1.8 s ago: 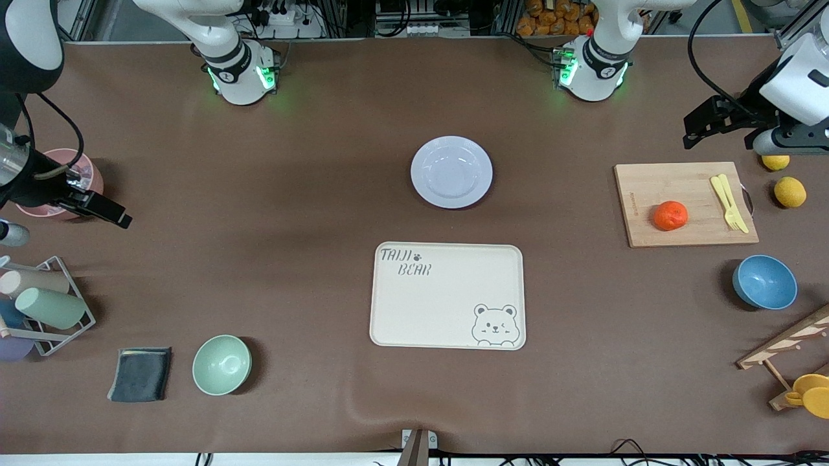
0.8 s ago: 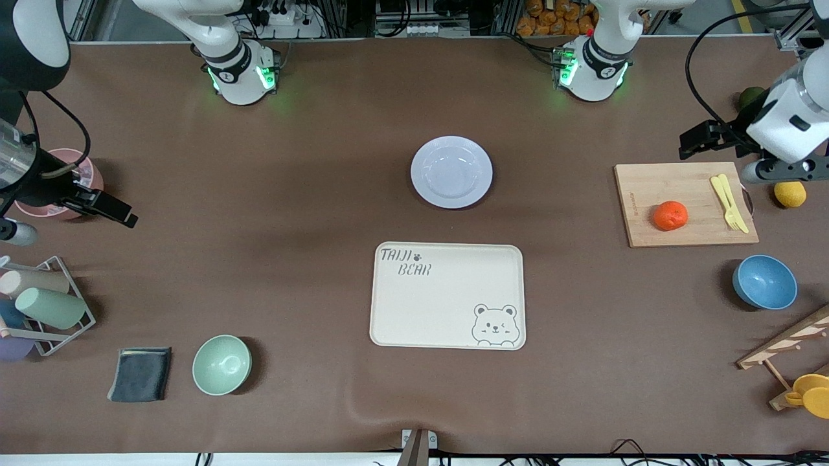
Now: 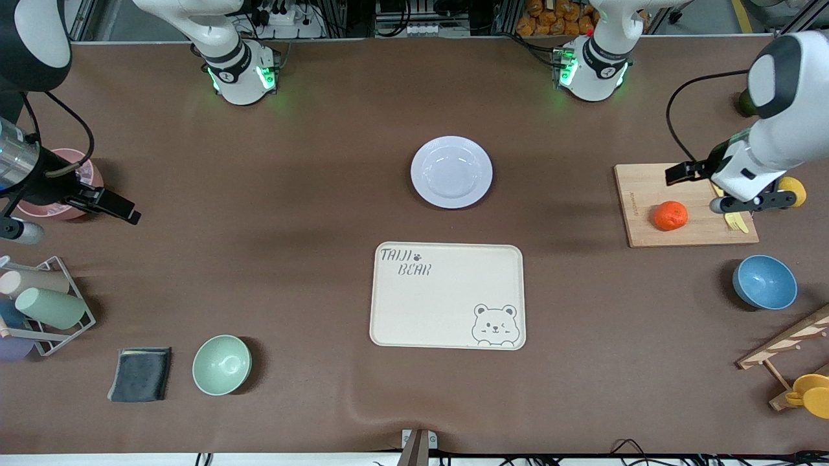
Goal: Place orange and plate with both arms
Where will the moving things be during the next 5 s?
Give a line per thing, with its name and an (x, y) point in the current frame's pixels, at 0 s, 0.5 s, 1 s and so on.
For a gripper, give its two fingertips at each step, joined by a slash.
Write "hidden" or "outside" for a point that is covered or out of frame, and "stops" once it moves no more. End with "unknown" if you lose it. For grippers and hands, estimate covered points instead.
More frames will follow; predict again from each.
orange: (670, 216) (670, 216) (670, 216) (670, 216) (670, 216) (671, 217) (672, 217) (626, 206) (570, 191) (514, 176) hidden
robot's left gripper: (670, 182)/(711, 177) (672, 192)/(709, 184) (667, 204)/(699, 193) (665, 214)/(696, 202) (663, 217)/(692, 205) (657, 221)/(686, 209) (660, 223)/(682, 214) (655, 221)/(680, 214) (593, 204)/(620, 201) (504, 177)/(530, 173) (459, 162)/(484, 158)
robot's right gripper: (93, 208)/(135, 219) (98, 207)/(140, 218) (111, 209)/(152, 219) (122, 218)/(161, 227) (149, 228)/(184, 237) (179, 229)/(207, 239) (200, 232)/(222, 244) (234, 228)/(247, 239) (254, 224)/(262, 230) (278, 214)/(287, 215) (302, 206)/(312, 202)

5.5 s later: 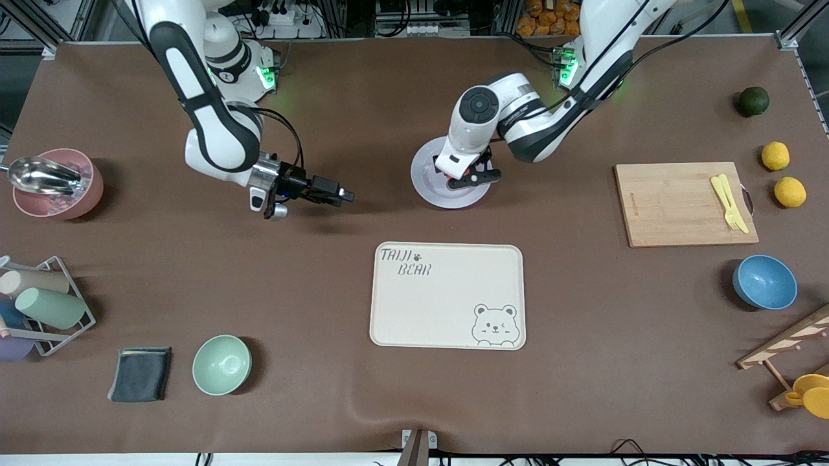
orange: hidden hidden (457, 177) (455, 174) (453, 176) (452, 177) (452, 178) (455, 187) (451, 218) (445, 253) (441, 281)
white plate: (451, 172) (451, 172) (451, 172) (451, 172) (451, 172) (451, 172) (452, 172) (453, 176) (449, 207) (445, 241) (443, 270)
robot's left gripper: (446, 171)/(470, 166) (437, 178)/(467, 170) (450, 198)/(482, 187) (503, 234)/(538, 220) (564, 243)/(604, 232) (606, 238)/(650, 232) (643, 199)/(691, 195) (668, 164)/(720, 165) (681, 152)/(734, 153) stops
robot's right gripper: (341, 203)/(353, 198) (357, 200)/(369, 195) (377, 189)/(388, 183) (390, 184)/(400, 179) (404, 177)/(412, 172) (416, 173)/(423, 169) (422, 171)/(426, 169) (426, 173)/(427, 173) (429, 189)/(430, 189) (424, 216)/(425, 215) (413, 264)/(414, 264)

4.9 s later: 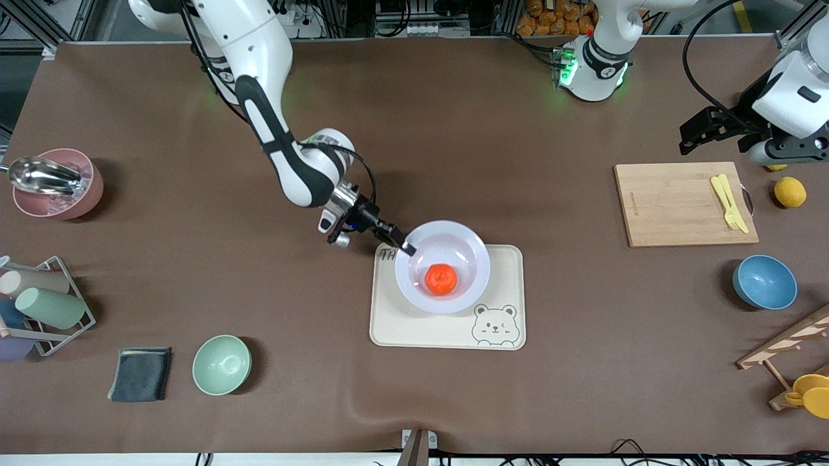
orange: (440, 278) (444, 289) (447, 299) (449, 306) stops
white plate: (442, 267) (445, 277) (449, 288) (451, 296) stops
robot's right gripper: (414, 252)/(415, 252) (419, 276)/(421, 276) (424, 279)/(426, 280) (415, 282)/(422, 285) (403, 292)/(412, 296) (386, 302)/(394, 306) (344, 298)/(354, 303) (236, 274)/(252, 279) (161, 251)/(188, 255) (92, 214)/(133, 214) (74, 199)/(118, 201)

